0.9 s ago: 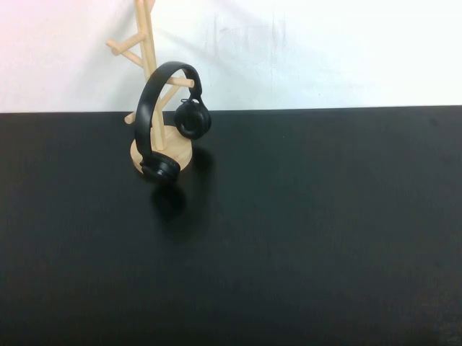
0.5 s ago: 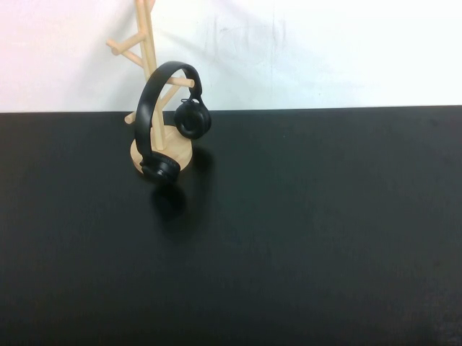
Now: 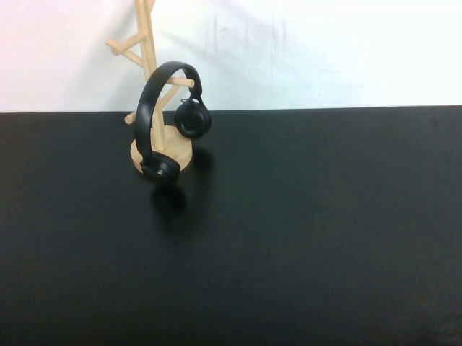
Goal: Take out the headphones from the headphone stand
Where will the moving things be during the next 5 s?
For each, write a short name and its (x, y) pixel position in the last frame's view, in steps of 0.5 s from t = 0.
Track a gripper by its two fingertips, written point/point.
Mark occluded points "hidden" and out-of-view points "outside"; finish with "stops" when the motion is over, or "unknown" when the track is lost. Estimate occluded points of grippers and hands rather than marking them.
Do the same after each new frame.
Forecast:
black headphones: (172, 123) (172, 123) (172, 123) (172, 123) (172, 123) (172, 123) (172, 123) (172, 123) (173, 123) (182, 132) (191, 142)
wooden headphone stand: (153, 92) (153, 92) (153, 92) (153, 92) (153, 92) (153, 92) (153, 92) (153, 92) (154, 92) (167, 90) (180, 87)
black robot gripper: outside outside outside outside (197, 179)/(150, 143) (207, 147)/(152, 109) (181, 126)/(135, 93) (168, 115)/(139, 93) (159, 106)/(147, 97) (165, 106)/(154, 98) (172, 107)/(162, 99)

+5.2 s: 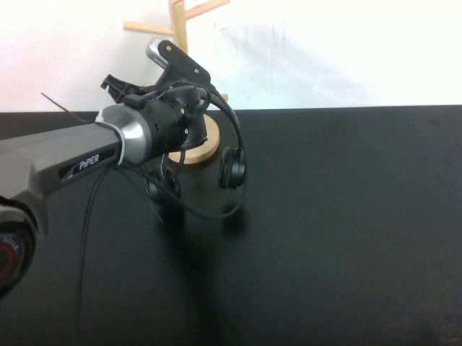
black headphones: (195, 146) (203, 159) (210, 172) (212, 193) (204, 224) (204, 242) stops
black robot gripper: (175, 107)/(165, 99) (169, 117)/(159, 110) (162, 128)/(152, 121) (159, 148)/(148, 141) (160, 185)/(150, 177) (187, 210)/(139, 185) (195, 202)/(142, 176) (120, 260)/(89, 229) (96, 286)/(72, 248) (92, 294)/(74, 247) outside

